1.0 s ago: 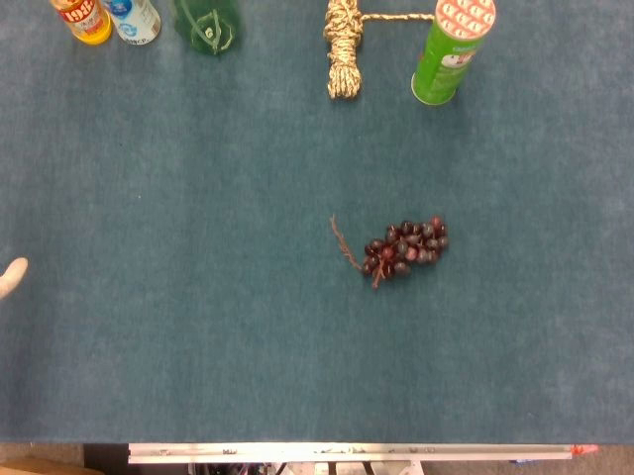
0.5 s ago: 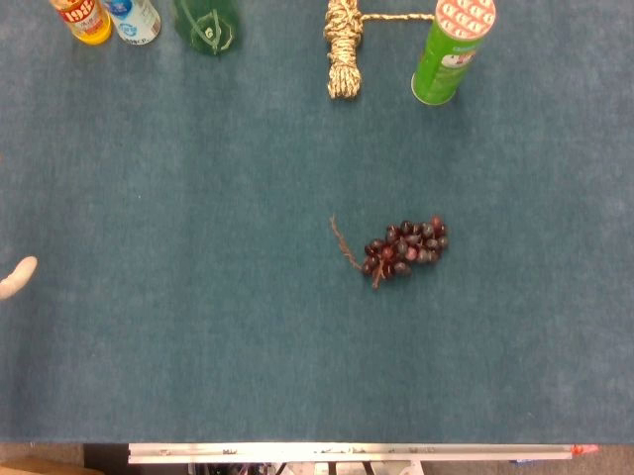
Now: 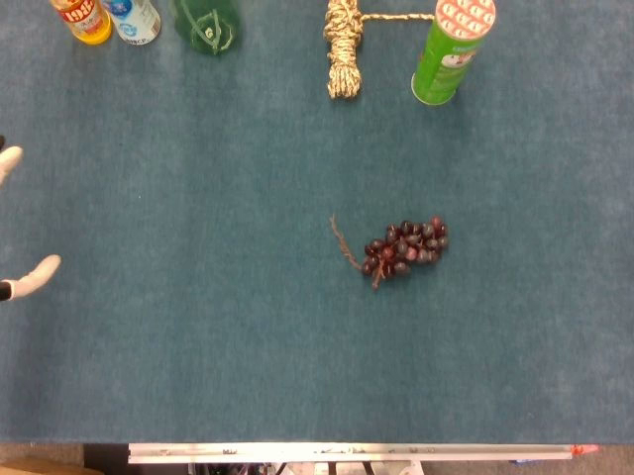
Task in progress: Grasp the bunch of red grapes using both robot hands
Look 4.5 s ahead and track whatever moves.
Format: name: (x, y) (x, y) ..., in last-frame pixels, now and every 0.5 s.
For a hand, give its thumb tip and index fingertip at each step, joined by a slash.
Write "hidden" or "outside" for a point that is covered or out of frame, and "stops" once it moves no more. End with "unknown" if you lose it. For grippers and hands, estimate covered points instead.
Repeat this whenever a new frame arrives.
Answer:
left robot hand: (56, 258)/(19, 150) (94, 256)/(60, 142) (166, 277)/(142, 149) (249, 325)/(257, 195) (300, 335)/(323, 207) (352, 334)/(381, 215) (372, 326)/(402, 211) (373, 318)/(405, 206) (369, 328)/(404, 211) (368, 325)/(400, 206)
right robot hand: outside (517, 269)/(555, 292) (450, 284)/(489, 308) (429, 290)/(468, 313) (415, 293)/(454, 316) (408, 293)/(447, 316) (397, 295)/(436, 317) (377, 296)/(415, 317) (369, 297)/(407, 318) (359, 300)/(397, 322)

